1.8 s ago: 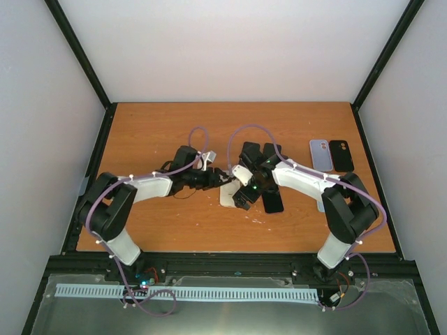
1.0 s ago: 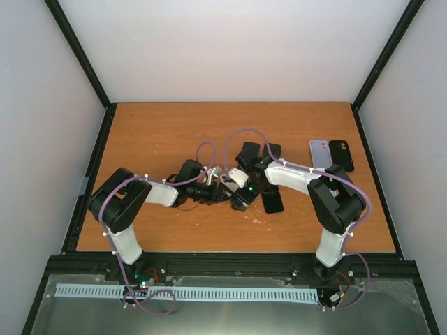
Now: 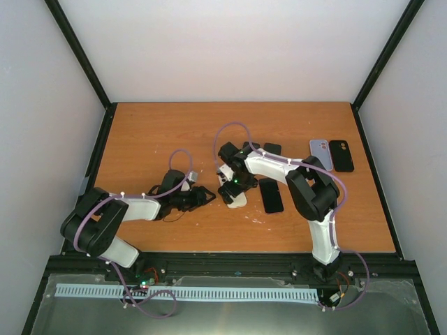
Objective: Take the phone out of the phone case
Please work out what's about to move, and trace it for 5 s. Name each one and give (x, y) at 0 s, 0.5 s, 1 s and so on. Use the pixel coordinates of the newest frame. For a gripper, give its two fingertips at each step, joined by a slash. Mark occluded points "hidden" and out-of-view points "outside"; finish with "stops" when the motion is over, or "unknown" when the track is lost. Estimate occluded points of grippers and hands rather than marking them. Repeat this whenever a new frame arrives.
cream phone case: (233, 191) (232, 192) (232, 190) (239, 185) (241, 181) (240, 179) (248, 176) (263, 170) (278, 168) (298, 185) (300, 187)
pink phone: (233, 191) (232, 192) (229, 193) (227, 196) stops
robot's left gripper: (206, 200)/(215, 196) (205, 201)/(214, 196) (209, 199)/(217, 194) (215, 197)/(224, 193) (216, 176)/(225, 177) (231, 174)/(235, 175) (238, 174)/(238, 175) (243, 166)/(244, 166) (272, 162)/(272, 162) (291, 180)/(291, 180) (293, 181)/(294, 181)
robot's right gripper: (226, 203)/(243, 189) (224, 203)/(243, 190) (229, 199)/(239, 196) (230, 196)/(239, 196) (239, 191)/(241, 194) (241, 187)/(240, 188) (240, 187)/(239, 189) (255, 172)/(259, 174) (306, 147)/(323, 148) (311, 175)/(327, 175) (308, 186)/(318, 186)

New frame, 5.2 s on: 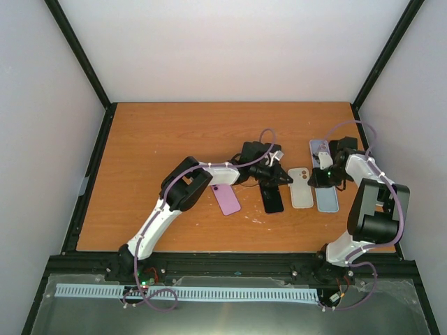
cream phone case: (300, 188) (300, 190) (301, 190) (317, 191) (346, 192) (351, 191) stops
robot's left gripper: (292, 183)/(293, 183) (287, 183)/(290, 181) (280, 168)/(284, 167) (272, 166)/(276, 165) (252, 161)/(258, 161) (247, 167)/(253, 167) (220, 172)/(230, 171) (169, 173)/(187, 165) (162, 178)/(180, 169) (166, 180)/(184, 171) (201, 189)/(213, 182)
robot's right gripper: (309, 184)/(312, 184) (307, 183)/(316, 183) (303, 187)/(310, 186) (317, 181)/(318, 180) (359, 190)/(359, 190) (357, 187)/(360, 187) (310, 166)/(331, 157) (234, 205)/(248, 187) (216, 208)/(235, 192) (218, 207)/(232, 198) (222, 202)/(233, 202)

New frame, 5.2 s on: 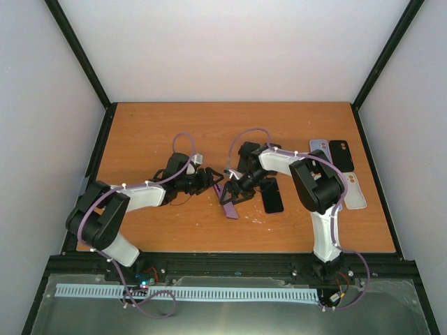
pink phone: (226, 201) (224, 201) (222, 201) (222, 201) (222, 201) (223, 201) (226, 200) (232, 185) (242, 168) (248, 156) (244, 175)
robot's left gripper: (214, 184)/(224, 178) (218, 185)/(225, 180) (222, 185)/(229, 179) (214, 182)/(230, 176) (213, 198)/(237, 198) (209, 207)/(233, 205) (217, 201)/(236, 201) (222, 193)/(241, 191) (240, 169)/(253, 161) (244, 162)/(254, 152) (225, 161)/(241, 147)
robot's right gripper: (221, 203)/(231, 204) (220, 201)/(230, 203) (222, 195)/(235, 199) (234, 184)/(251, 180) (260, 167)/(282, 159) (259, 167)/(279, 159) (263, 167)/(283, 160) (267, 167)/(285, 162) (256, 172)/(268, 166) (252, 168)/(256, 167) (258, 168)/(260, 167)

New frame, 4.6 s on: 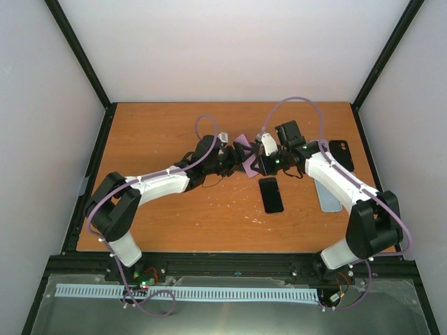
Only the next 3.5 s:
pink phone: (248, 156) (242, 182) (240, 193) (240, 193) (244, 195) stops
robot's left gripper: (243, 162)/(254, 151) (216, 161)/(233, 148) (211, 180)/(231, 173) (227, 185)/(242, 182) (235, 183)/(248, 180) (235, 184)/(246, 187) (188, 147)/(212, 155) (150, 139)/(179, 140)
robot's right gripper: (252, 167)/(254, 166) (258, 173)/(259, 172) (250, 174)/(261, 168) (280, 189)/(291, 185) (276, 202)/(283, 199) (278, 192)/(289, 187) (289, 140)/(315, 128) (302, 137)/(331, 136)

